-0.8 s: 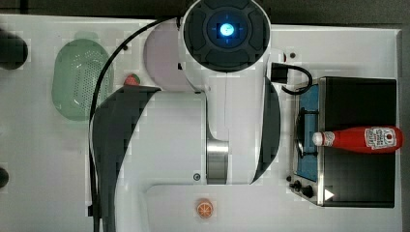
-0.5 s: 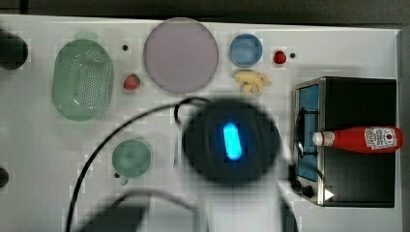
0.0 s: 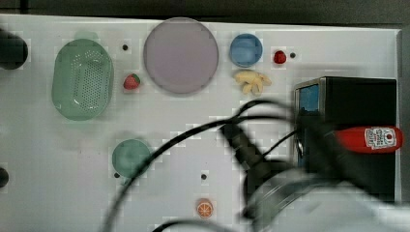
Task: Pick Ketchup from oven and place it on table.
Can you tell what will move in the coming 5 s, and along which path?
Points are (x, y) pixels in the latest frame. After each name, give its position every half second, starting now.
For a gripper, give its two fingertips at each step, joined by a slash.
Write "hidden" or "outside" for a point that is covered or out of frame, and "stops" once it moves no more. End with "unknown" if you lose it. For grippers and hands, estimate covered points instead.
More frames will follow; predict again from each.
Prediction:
red ketchup bottle: (361, 140) (361, 140) (361, 140) (361, 139) (360, 138) (348, 142) (329, 134) hidden hidden hidden hidden
gripper: (267, 187)/(236, 139) (324, 161)/(314, 122) (371, 151)/(369, 113) (380, 164)/(380, 131) (379, 154)/(382, 121) (375, 148)/(377, 125) (343, 138)/(339, 113) (216, 87)/(199, 64) (210, 125)/(196, 108) (225, 128)/(213, 112) (226, 143)/(211, 123)

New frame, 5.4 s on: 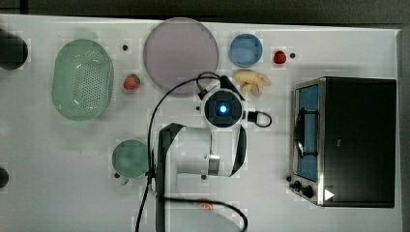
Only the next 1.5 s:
gripper: (227, 119)/(209, 95) (236, 92)/(213, 61) (241, 104)/(215, 70) (249, 118)/(221, 82)

